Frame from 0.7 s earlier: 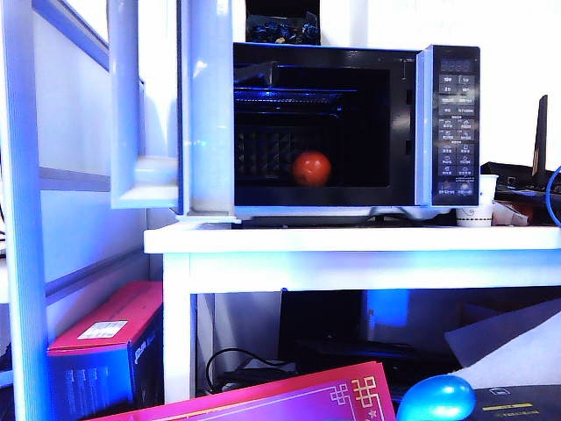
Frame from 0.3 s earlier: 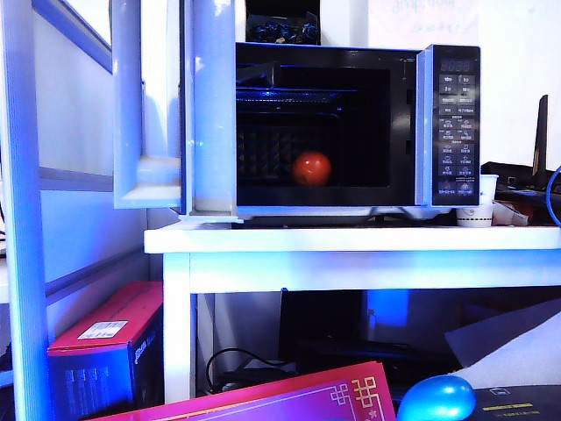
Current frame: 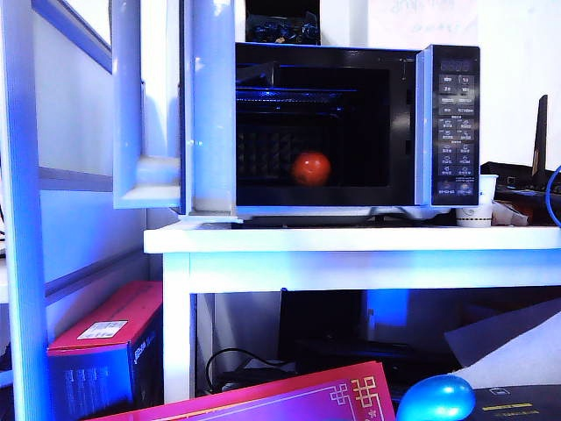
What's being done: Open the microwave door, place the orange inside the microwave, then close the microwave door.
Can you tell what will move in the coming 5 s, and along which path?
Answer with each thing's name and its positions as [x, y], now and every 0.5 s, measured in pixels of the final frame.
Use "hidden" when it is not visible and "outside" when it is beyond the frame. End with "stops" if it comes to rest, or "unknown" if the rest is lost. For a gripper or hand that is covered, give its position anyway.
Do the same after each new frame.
black microwave door: [195, 107] [270, 108] [310, 115] [306, 122] stops

